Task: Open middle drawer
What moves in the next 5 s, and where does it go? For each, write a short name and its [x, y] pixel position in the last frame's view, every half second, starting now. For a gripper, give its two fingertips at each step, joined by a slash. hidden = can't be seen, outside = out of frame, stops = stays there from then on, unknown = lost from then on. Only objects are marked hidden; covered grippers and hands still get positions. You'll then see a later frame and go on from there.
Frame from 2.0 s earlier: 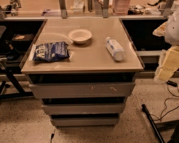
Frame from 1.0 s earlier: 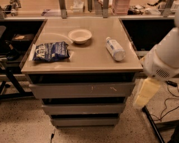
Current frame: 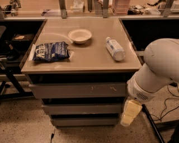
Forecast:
robot gripper: [125, 124]/[128, 83] [111, 137]/[118, 100] [101, 142]/[110, 109] [96, 141]/[106, 111] [93, 137]/[103, 109] [93, 132]/[102, 106] [93, 126]/[102, 103] [94, 124]/[102, 102] [94, 122]/[102, 102] [93, 122]/[102, 103] [93, 121]/[101, 104]

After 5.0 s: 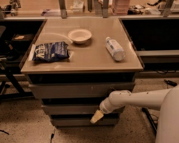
gray wooden drawer: [84, 106] [84, 107] [84, 107] [84, 111] [84, 115] [84, 115] [84, 115] [84, 116] [84, 116] [84, 119] [84, 122]
robot gripper: [93, 121]/[101, 104] [93, 123]/[101, 106] [93, 125]/[101, 107] [96, 134]/[104, 115] [98, 142]/[106, 121] [97, 141]/[105, 118] [95, 136]/[102, 115] [93, 140]/[100, 120] [94, 142]/[100, 124] [99, 142]/[104, 130] [103, 142]/[108, 136]

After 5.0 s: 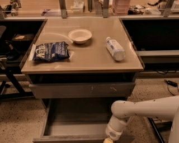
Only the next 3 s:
gray wooden drawer: [84, 122] [84, 123] [84, 125] [84, 126] stops
robot gripper: [103, 142]/[108, 136] [106, 142]/[110, 138] [109, 142]/[112, 141] outside outside outside outside

